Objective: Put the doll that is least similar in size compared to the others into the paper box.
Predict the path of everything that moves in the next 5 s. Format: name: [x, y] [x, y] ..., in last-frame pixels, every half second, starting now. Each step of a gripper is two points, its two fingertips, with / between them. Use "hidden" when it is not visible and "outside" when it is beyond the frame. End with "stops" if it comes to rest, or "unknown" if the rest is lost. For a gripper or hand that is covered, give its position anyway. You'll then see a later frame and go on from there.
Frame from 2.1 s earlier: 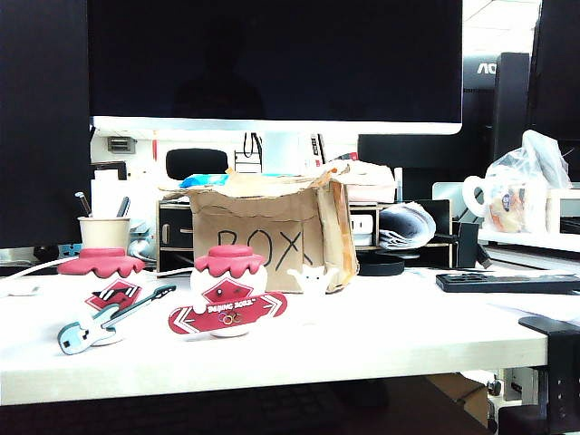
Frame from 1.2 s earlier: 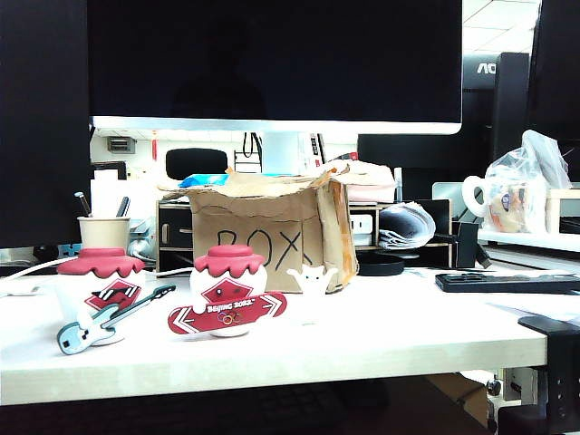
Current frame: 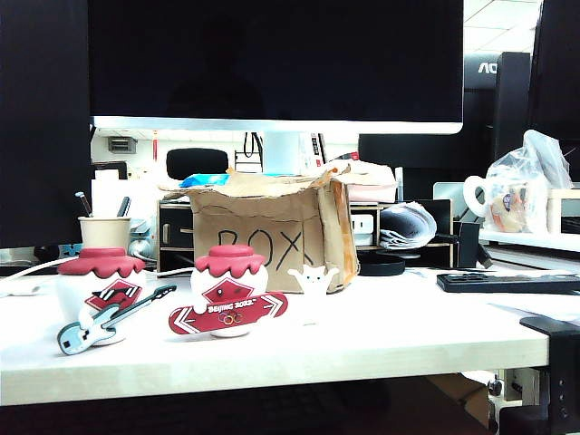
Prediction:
small white cat figurine: [313, 295] [313, 295] [313, 295] [313, 295] [313, 295] [311, 294] [307, 292] [283, 150] [250, 67] [256, 129] hidden
robot's right gripper: outside [424, 131]/[425, 131] [324, 248]/[373, 265] [306, 247]/[357, 256] [273, 276]/[326, 279] [289, 291]/[319, 292] [295, 284]/[307, 285] [271, 154]/[283, 162] [242, 13]/[251, 21] [247, 127]/[266, 131] [268, 119]/[276, 120]

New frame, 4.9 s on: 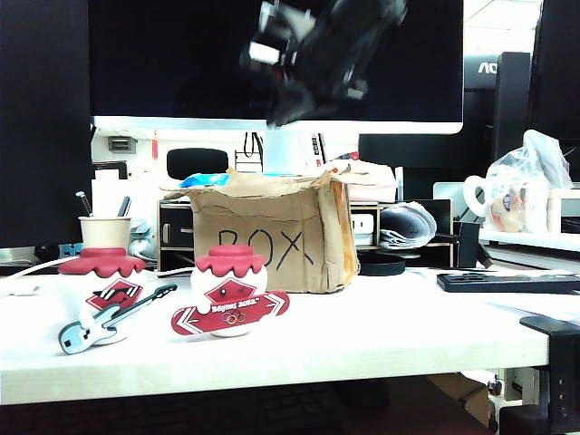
robot's right gripper: [267, 124]/[275, 126] [281, 83]/[282, 83] outside outside outside outside outside outside outside outside outside

